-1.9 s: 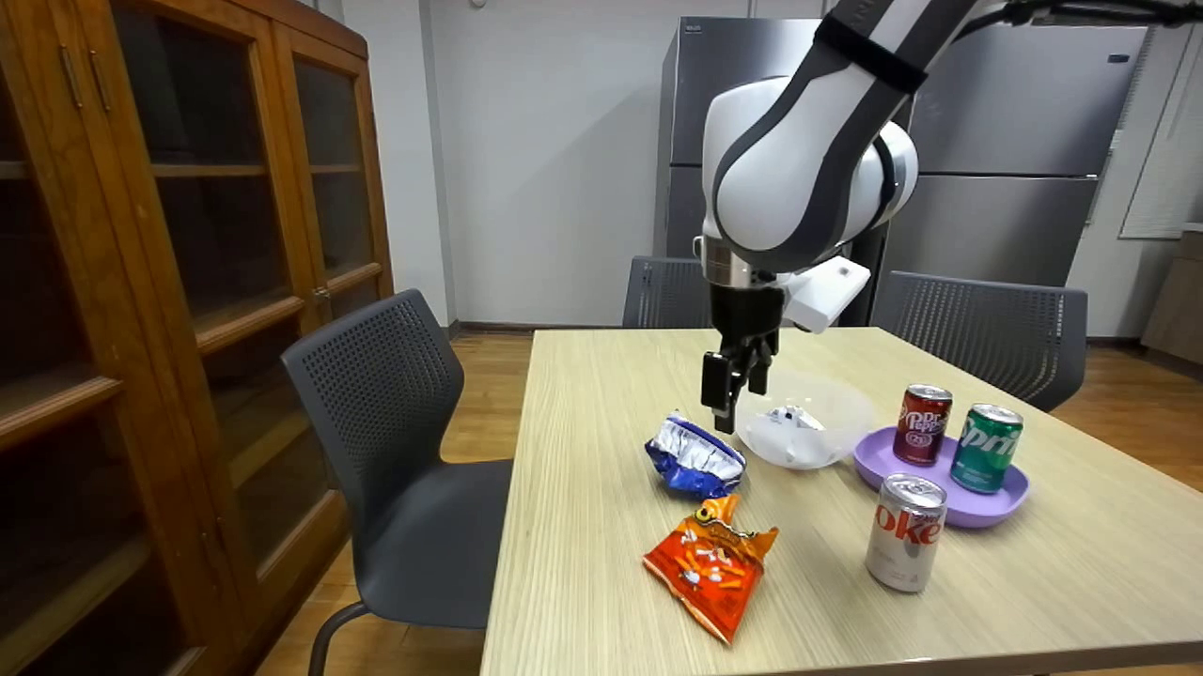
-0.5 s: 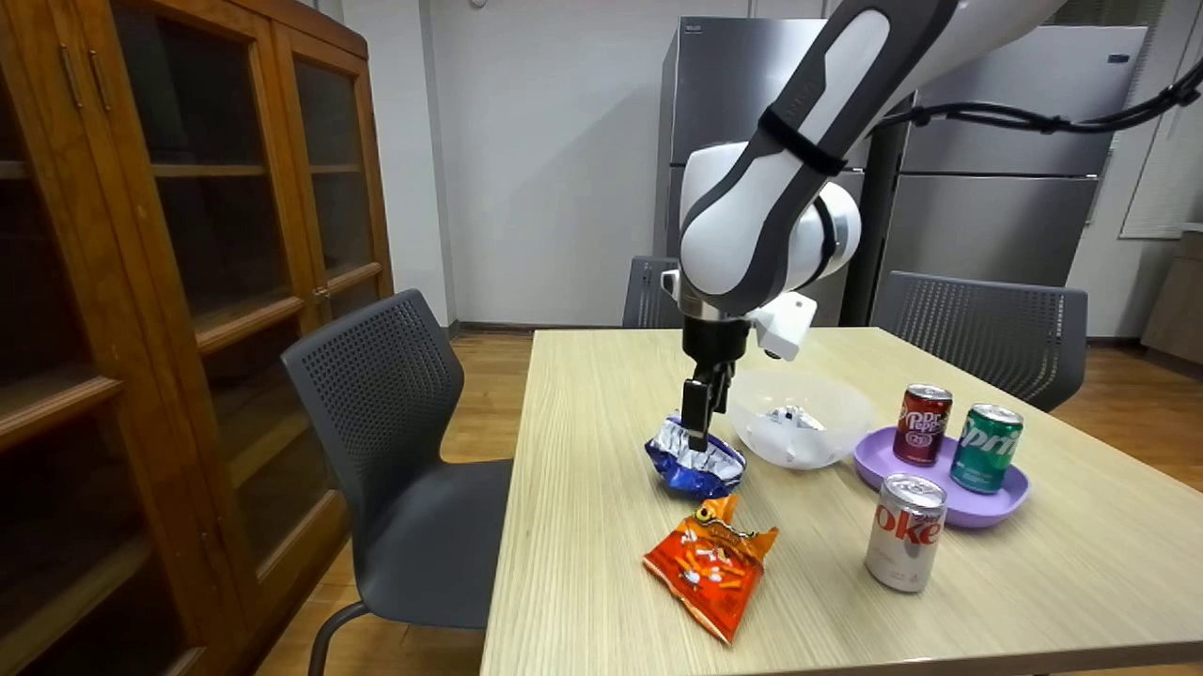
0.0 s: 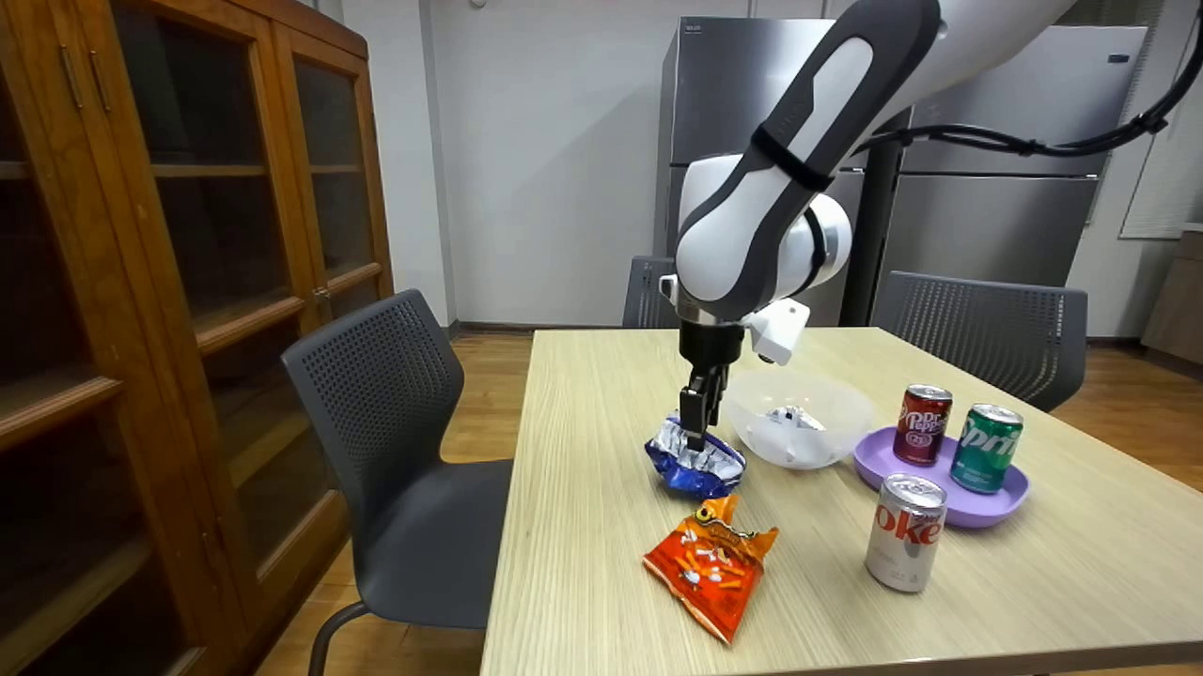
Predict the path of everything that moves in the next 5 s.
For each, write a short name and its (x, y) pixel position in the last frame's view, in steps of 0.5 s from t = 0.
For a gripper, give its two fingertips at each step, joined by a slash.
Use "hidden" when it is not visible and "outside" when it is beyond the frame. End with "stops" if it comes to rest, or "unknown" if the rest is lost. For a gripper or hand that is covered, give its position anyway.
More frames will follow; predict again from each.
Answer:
blue and silver snack bag: (695, 458) (697, 453) (695, 445) (698, 400) (722, 359) (762, 349) (789, 360) (788, 392) (788, 408) stops
gripper: (707, 424)/(697, 448) (705, 436)/(703, 440) (703, 431)/(702, 432) (706, 387)/(706, 387) (728, 343)/(728, 343) (773, 334)/(773, 334) (798, 345)/(797, 345) (795, 378)/(794, 379) (794, 397)/(794, 398) (796, 393)/(789, 401) (804, 356)/(781, 380)

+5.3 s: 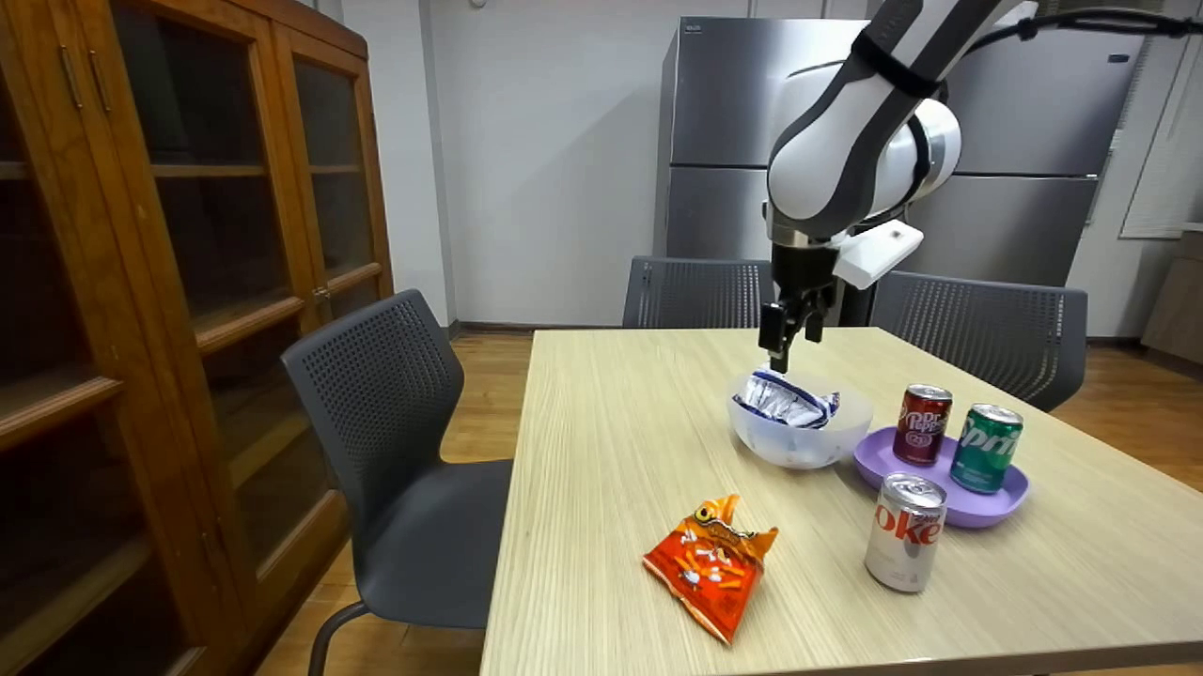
gripper: (809, 341)/(781, 370) (801, 367)/(776, 401) (789, 418)/(769, 462) (782, 442)/(763, 491) (783, 444)/(766, 494) (763, 454)/(745, 507) (750, 483)/(724, 542) (754, 510)/(721, 570) (747, 520)/(721, 565) (728, 534)/(722, 544) (720, 530)/(719, 531)

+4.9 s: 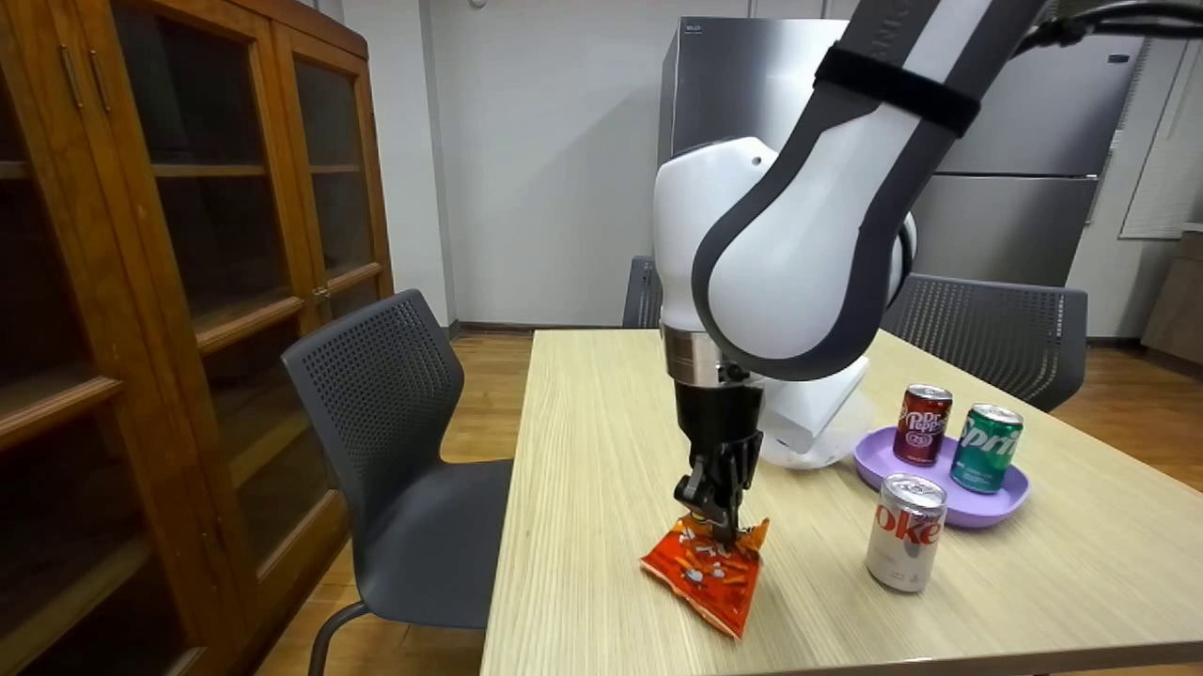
orange Cheetos bag: (709, 567) (685, 508) (693, 421) (738, 367) (800, 362) (828, 373) (814, 384) (797, 392) (786, 400) stops
gripper: (724, 535)/(724, 536) (699, 485)/(699, 485) (702, 390)/(702, 390) (750, 340)/(749, 341) (820, 337)/(819, 338) (846, 354)/(845, 354) (827, 367)/(827, 367) (802, 372)/(802, 372) (790, 391)/(790, 391) (790, 393)/(780, 397) (807, 368)/(766, 387)

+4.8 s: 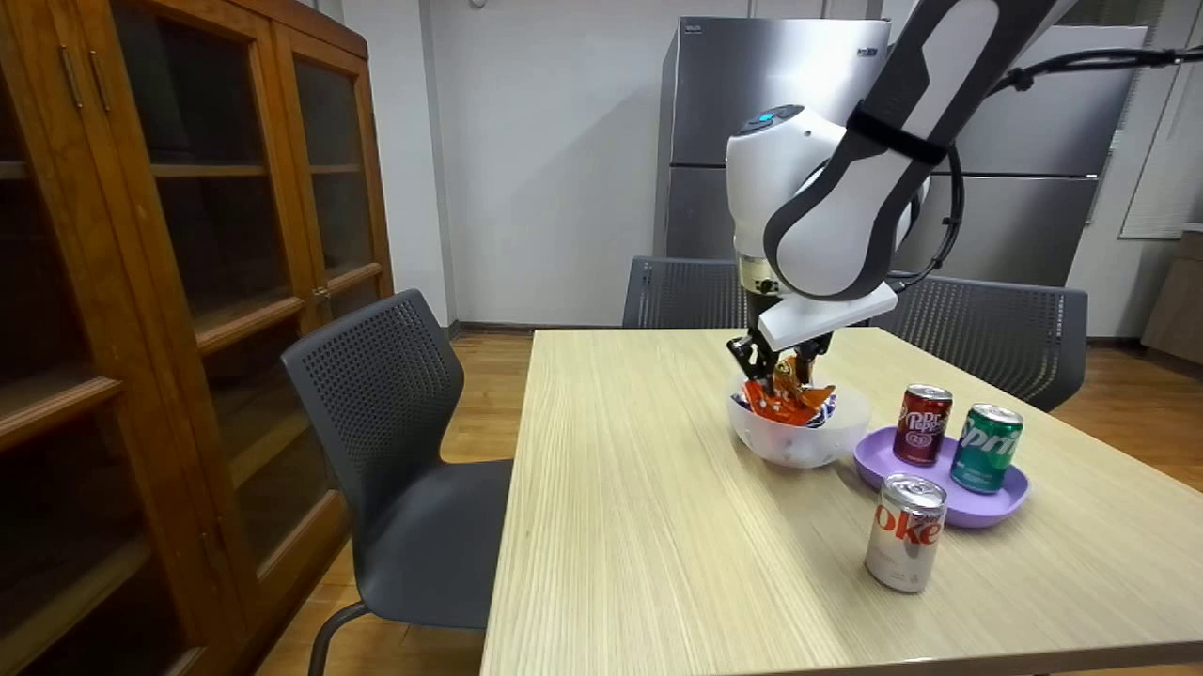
gripper: (799, 380)/(770, 393) (826, 349)/(768, 377) (847, 358)/(788, 390) (874, 396)/(812, 429) (903, 416)/(840, 448) (917, 440)/(856, 473) (933, 468)/(871, 501) (947, 509)/(883, 540) (942, 508)/(877, 537) (923, 511)/(879, 530) (920, 495)/(876, 513)

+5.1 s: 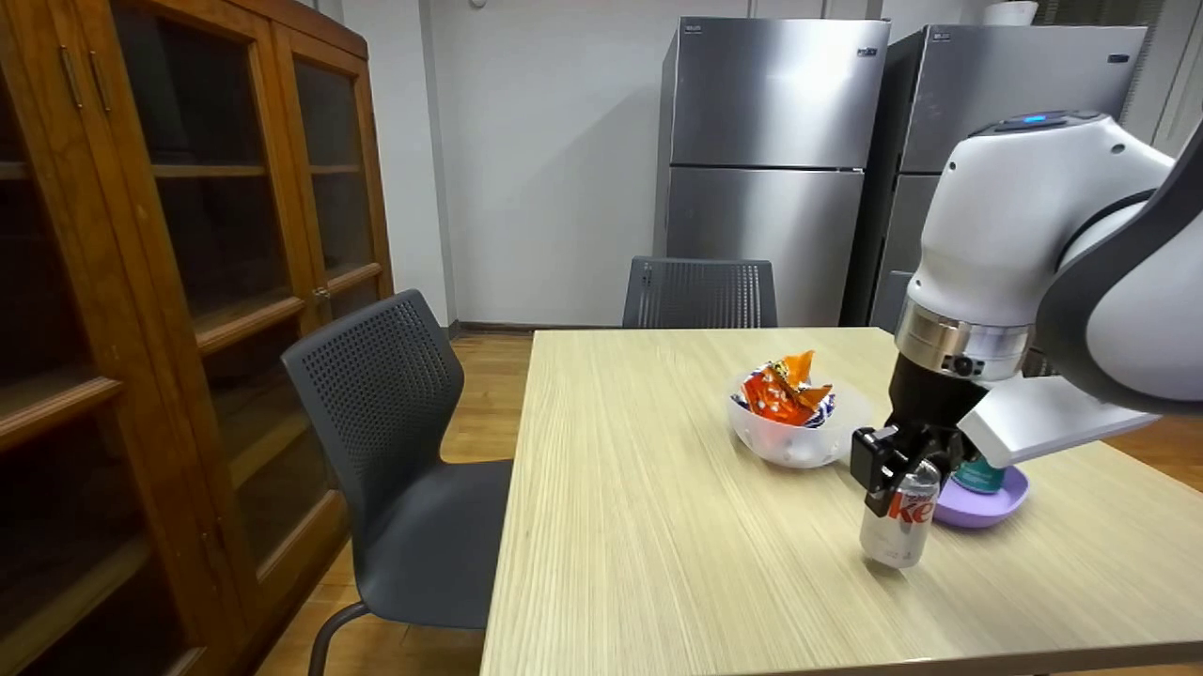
silver Diet Coke can: (900, 511) (924, 495) (947, 479) (950, 461) (940, 443) (938, 427) (947, 420) (949, 426) (949, 438) (949, 450) (952, 457)
gripper: (921, 492)/(877, 509) (954, 475)/(907, 489) (979, 462)/(932, 472) (975, 448)/(928, 456) (964, 432)/(917, 437) (960, 418)/(914, 418) (976, 408)/(930, 407) (970, 422)/(926, 420) (973, 431)/(928, 430) (974, 441)/(930, 442) (976, 448)/(931, 450)

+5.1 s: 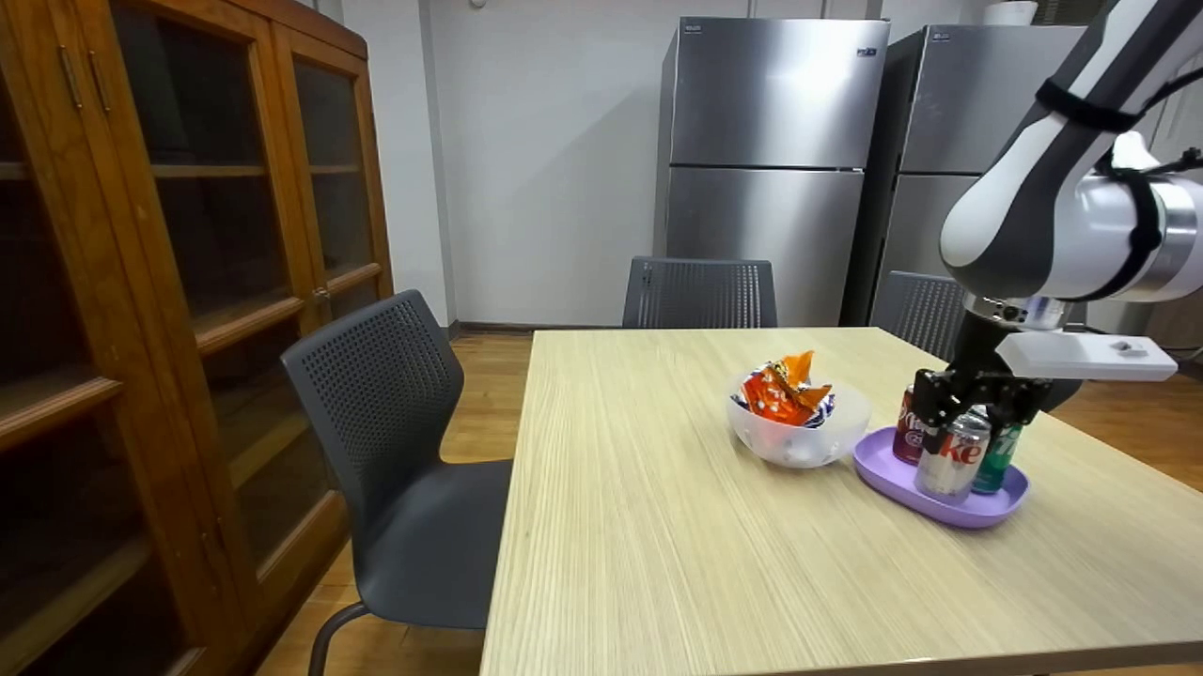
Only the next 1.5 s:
gripper: (977, 448)/(933, 451) (986, 436)/(920, 440) (989, 405)/(923, 410) (1006, 382)/(940, 390)

